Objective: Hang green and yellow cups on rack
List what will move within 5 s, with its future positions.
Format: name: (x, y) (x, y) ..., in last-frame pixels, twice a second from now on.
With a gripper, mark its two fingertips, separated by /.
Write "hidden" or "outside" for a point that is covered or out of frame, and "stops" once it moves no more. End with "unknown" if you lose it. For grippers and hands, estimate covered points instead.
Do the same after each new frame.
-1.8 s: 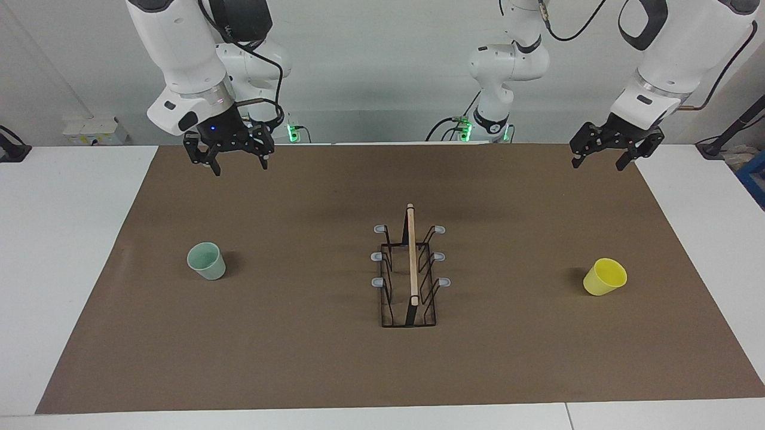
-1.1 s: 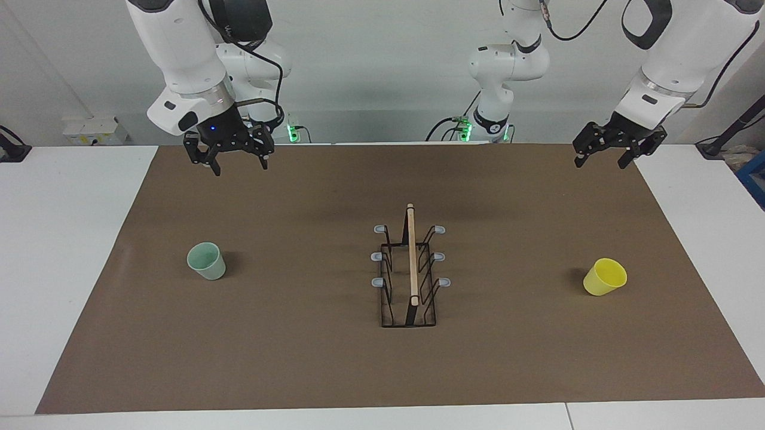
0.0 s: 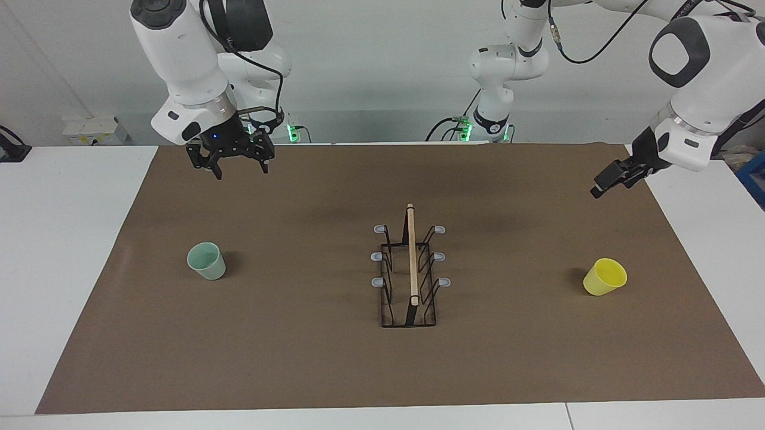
robot's left gripper: (597, 195)/(626, 185) (622, 226)/(641, 208) (644, 252)/(654, 228) (610, 217)/(637, 204) (626, 240)/(641, 221) (635, 283)/(631, 255) (639, 303)/(623, 272) (623, 298)/(603, 269) (611, 292)/(586, 265) (610, 293)/(584, 267) (599, 299)/(579, 281)
robot's right gripper: (222, 176)/(264, 171) (218, 200)/(260, 193) (228, 231)/(264, 220) (224, 239)/(249, 216) (225, 239)/(245, 214) (228, 252)/(242, 225) (244, 273)/(247, 244) (227, 272)/(232, 243) (220, 273)/(224, 244) (217, 277)/(219, 248) (215, 274)/(216, 246)

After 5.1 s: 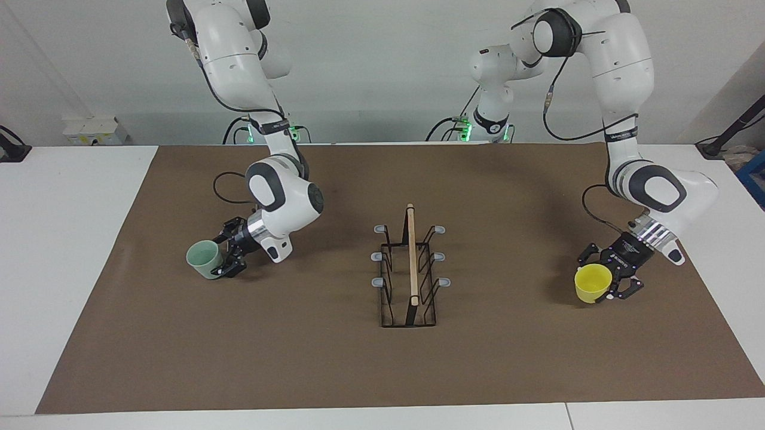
green cup: (206, 259) (204, 259) (202, 259) (202, 259) (200, 259) (198, 257) (209, 251) (228, 243) (249, 234) (276, 217) (304, 210)
yellow cup: (593, 283) (586, 266) (564, 241) (535, 230) (509, 223) (494, 220) (484, 218) (475, 219) (463, 225) (446, 227) (442, 226)
robot's left gripper: (598, 302)/(577, 283) (593, 287)/(574, 268) (573, 263)/(561, 244) (544, 248)/(541, 230) (510, 241)/(516, 225) (498, 235)/(509, 220) (482, 233)/(495, 219) (478, 233)/(492, 219) (460, 242)/(476, 229) (444, 242)/(460, 230) (440, 240)/(458, 227)
robot's right gripper: (214, 273)/(215, 244) (207, 273)/(208, 244) (199, 275)/(205, 248) (200, 276)/(207, 249) (197, 276)/(205, 250) (193, 273)/(199, 254) (202, 267)/(211, 249) (219, 254)/(232, 237) (235, 249)/(254, 233) (262, 230)/(285, 214) (295, 228)/(313, 206)

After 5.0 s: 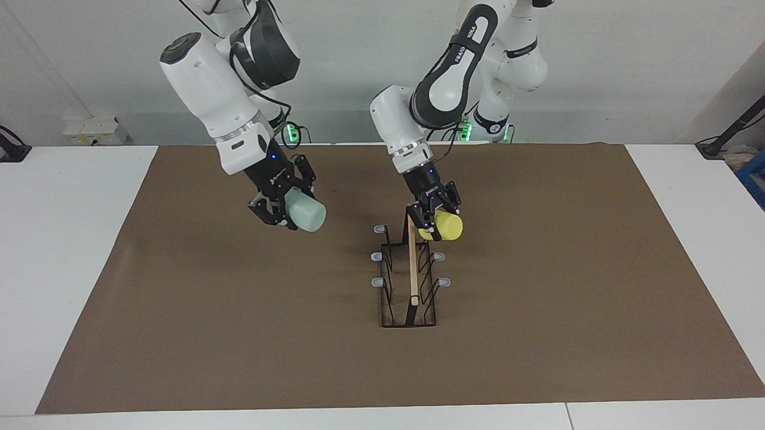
green cup: (304, 210) (313, 191) (322, 192) (343, 201) (368, 215) (386, 224) (386, 230) (386, 233) (383, 236) stops
yellow cup: (442, 226) (434, 239) stops
robot's left gripper: (440, 240)/(458, 227) (432, 236)/(456, 219) (473, 236)/(499, 216) (515, 242)/(546, 223) (575, 230)/(610, 217) (602, 210)/(640, 205) (615, 193)/(654, 192) (606, 176)/(646, 177) (582, 167)/(623, 171) stops
robot's right gripper: (295, 228)/(313, 206) (313, 210)/(326, 185) (319, 196)/(331, 171) (351, 215)/(366, 191) (366, 234)/(381, 212) (386, 242)/(401, 221) (388, 247)/(403, 227) (386, 247)/(400, 228) (381, 249)/(400, 224) (373, 242)/(396, 217) (369, 223)/(396, 201)

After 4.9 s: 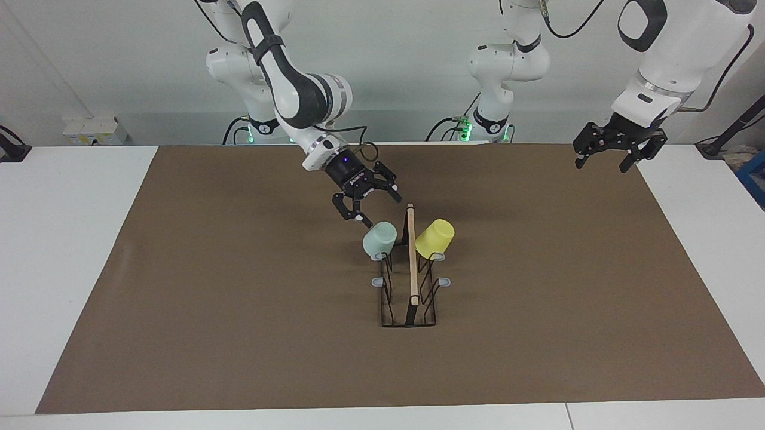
robot's right gripper: (373, 225)/(399, 202) (351, 216)/(376, 201) (333, 226)/(352, 214) (302, 226)/(307, 204) (271, 211)/(279, 178) (253, 211)/(275, 180) (254, 192)/(288, 171) (242, 188)/(278, 174) (221, 187)/(258, 177) (192, 180)/(233, 176) (186, 177)/(227, 174)

